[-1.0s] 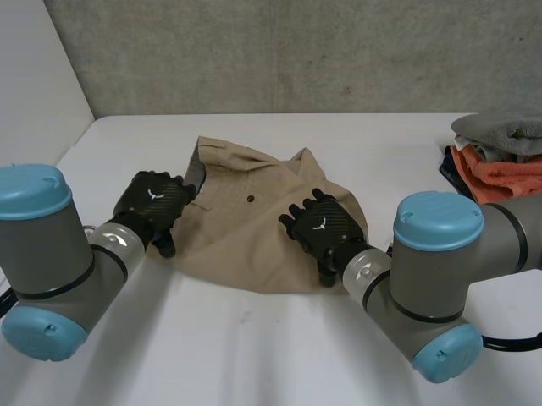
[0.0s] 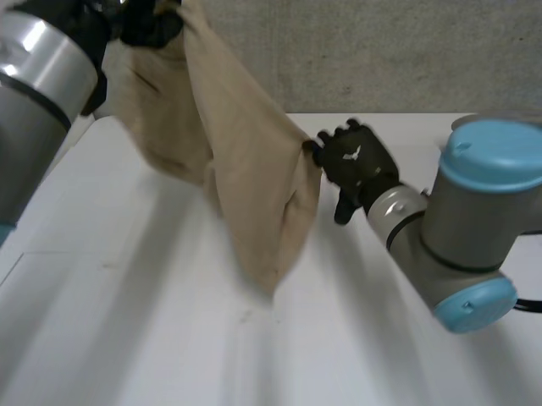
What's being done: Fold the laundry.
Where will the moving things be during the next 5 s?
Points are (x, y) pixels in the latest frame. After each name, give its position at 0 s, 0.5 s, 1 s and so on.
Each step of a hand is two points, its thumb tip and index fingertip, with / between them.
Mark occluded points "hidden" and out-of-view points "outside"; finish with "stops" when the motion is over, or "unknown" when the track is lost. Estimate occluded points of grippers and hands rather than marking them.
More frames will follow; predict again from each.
khaki shorts: (224, 140) (227, 235) (230, 241) (213, 213) (235, 223) (239, 227) (230, 191) (217, 150) (219, 187) (221, 225) (221, 247)
left robot hand: (175, 24)/(178, 10) (237, 145)/(249, 90) (137, 211)/(163, 165) (138, 125)/(153, 90) (257, 203)/(298, 145) (232, 242)/(261, 176) (182, 167)/(192, 134) (120, 59)/(123, 28) (112, 103)/(124, 57) (105, 148)/(124, 86) (112, 225)/(139, 154)
right robot hand: (341, 220)/(306, 146) (352, 216)/(326, 140) (352, 237)/(322, 167) (356, 238)/(325, 168) (384, 207)/(362, 137) (351, 250)/(312, 187) (340, 195)/(317, 164) (359, 111)/(341, 87) (358, 151)/(331, 110) (356, 191)/(321, 133) (348, 227)/(313, 168)

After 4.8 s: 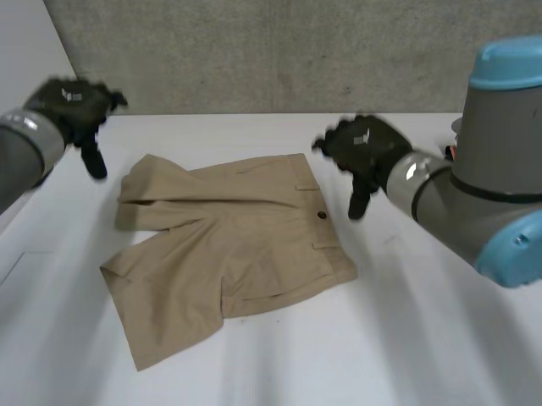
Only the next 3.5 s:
khaki shorts: (222, 247) (220, 247) (218, 247) (236, 258) (263, 228) (266, 110) (274, 128) (285, 236)
left robot hand: (100, 175)/(124, 103) (130, 299)/(162, 230) (151, 357)/(181, 302) (152, 326)/(177, 292) (150, 320)/(176, 286) outside outside (161, 378)/(191, 348)
right robot hand: (355, 215)/(315, 146) (338, 246)/(309, 200) (329, 259)/(308, 229) (358, 283)/(335, 257) (400, 330)/(369, 310) outside outside (426, 313)/(398, 290)

